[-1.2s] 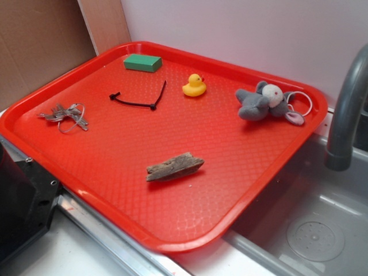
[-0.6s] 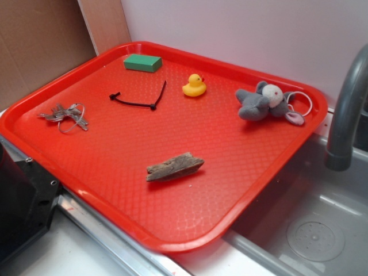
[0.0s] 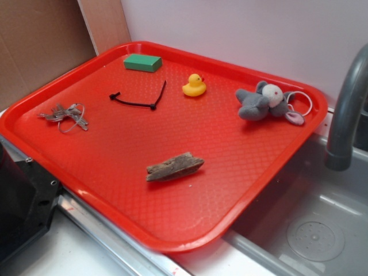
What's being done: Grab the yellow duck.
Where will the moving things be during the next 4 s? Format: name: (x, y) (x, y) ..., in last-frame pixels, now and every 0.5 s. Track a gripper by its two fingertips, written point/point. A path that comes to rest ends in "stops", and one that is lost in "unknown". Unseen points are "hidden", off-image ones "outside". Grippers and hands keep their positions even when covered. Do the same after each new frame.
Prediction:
yellow rubber duck: (194, 86) (194, 86) (194, 86) (194, 86) (194, 86) (194, 86) (194, 86) (165, 54) (112, 8)
robot's right gripper: outside (156, 20)/(184, 32) (158, 43)/(187, 56) (163, 56)/(192, 69) (186, 61)/(215, 71) (193, 68)/(221, 80) (191, 81)/(214, 94) (185, 81)/(203, 90) (102, 2)/(128, 5)

